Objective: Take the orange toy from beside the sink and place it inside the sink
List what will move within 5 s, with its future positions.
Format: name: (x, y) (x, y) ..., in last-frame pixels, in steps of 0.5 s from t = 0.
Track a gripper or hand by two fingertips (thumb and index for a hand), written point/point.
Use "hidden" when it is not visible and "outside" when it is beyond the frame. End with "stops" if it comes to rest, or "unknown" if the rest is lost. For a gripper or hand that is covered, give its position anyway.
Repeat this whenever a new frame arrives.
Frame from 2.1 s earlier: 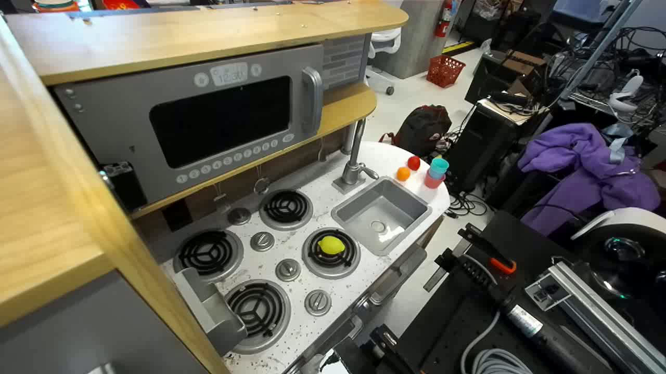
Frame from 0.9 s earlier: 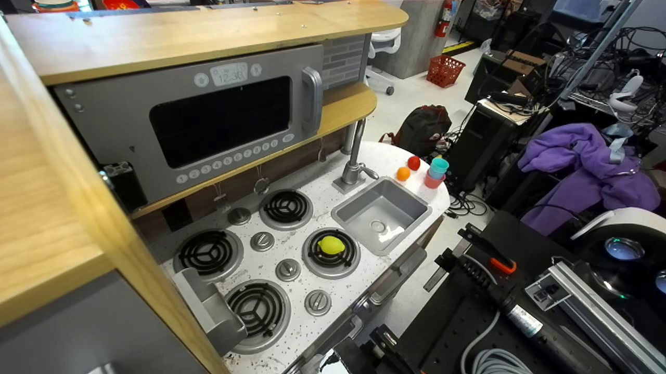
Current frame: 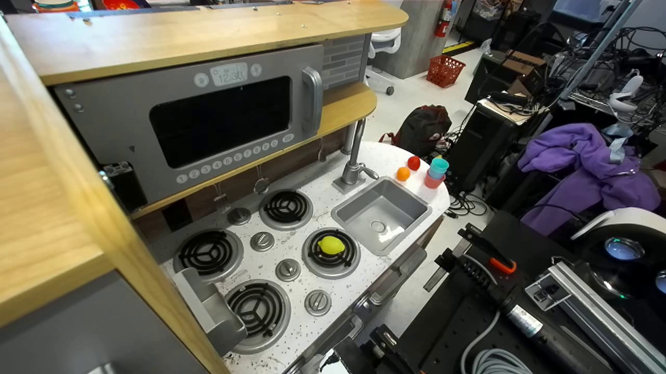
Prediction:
operator's hand: outside outside outside outside (644, 140)/(622, 159) (635, 146)/(613, 164) (620, 155)/(601, 171) (600, 163)/(583, 178) (584, 172)/(570, 186) (569, 181)/(557, 195) (558, 188)/(547, 203)
gripper: outside outside (543, 40)/(522, 54) (491, 66)/(465, 85) (466, 86)/(442, 103) (455, 92)/(433, 110) (469, 102)/(450, 119) (461, 113)/(442, 128) (443, 125)/(426, 140) (429, 136)/(413, 151) (421, 149)/(407, 164)

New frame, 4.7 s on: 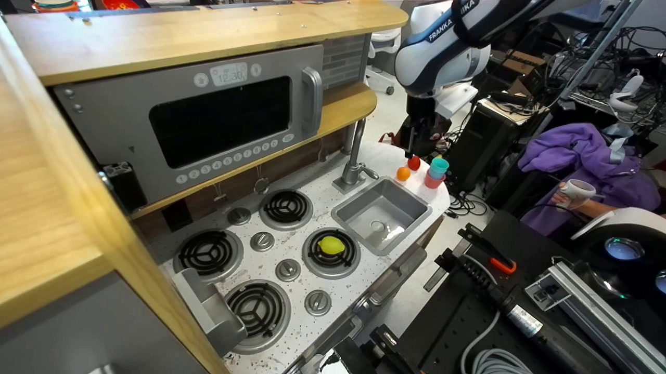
small orange toy fruit: (403, 173) (403, 173) (403, 173) (402, 170) (400, 158) (404, 168) (412, 185) (421, 208) (420, 215) (409, 213) (395, 217)
operator's hand: (562, 185)/(551, 199) (554, 192)/(543, 206) (549, 197)/(538, 211) (566, 192)/(555, 207) (610, 183)/(596, 198) outside outside outside outside (573, 229)/(559, 240) (570, 238)/(557, 244)
gripper: (425, 142)/(410, 157) (417, 153)/(404, 169) (409, 162)/(399, 178) (404, 170)/(399, 179) (399, 151)/(395, 159) (399, 162)/(396, 170) (408, 180)/(406, 190) (425, 210)/(419, 221) (421, 210)/(411, 220) (414, 208)/(402, 217) (398, 207)/(387, 217)

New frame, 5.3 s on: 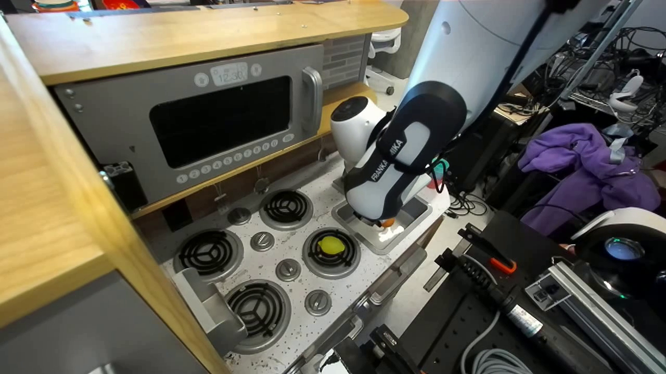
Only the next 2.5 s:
small orange toy fruit: (386, 219) hidden hidden (377, 234) stops
gripper: (390, 213)/(379, 223) (380, 220)/(370, 231) (381, 222)/(371, 235) (387, 214)/(372, 237) (401, 199)/(383, 222) (458, 192)/(435, 211)

